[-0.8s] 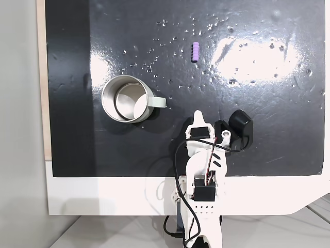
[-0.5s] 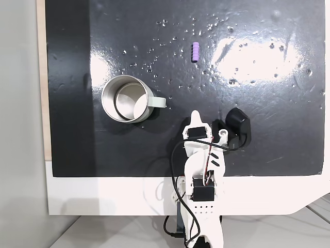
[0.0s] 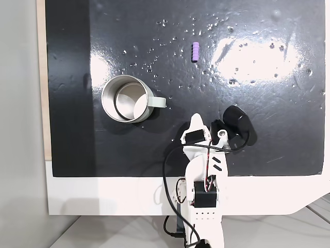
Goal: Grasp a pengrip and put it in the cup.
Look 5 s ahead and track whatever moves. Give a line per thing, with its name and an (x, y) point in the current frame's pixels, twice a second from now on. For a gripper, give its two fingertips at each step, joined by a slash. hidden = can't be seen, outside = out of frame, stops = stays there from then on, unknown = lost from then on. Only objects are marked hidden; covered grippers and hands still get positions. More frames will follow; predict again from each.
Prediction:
gripper: (202, 115)/(202, 115) (211, 108)/(209, 105) (223, 79)/(213, 70) (217, 69)/(202, 64) (217, 52)/(202, 50) (203, 48)/(188, 48) (200, 50)/(188, 50) (199, 52)/(198, 52) (199, 55)/(199, 55) (156, 69)/(155, 69) (134, 90)/(133, 89)

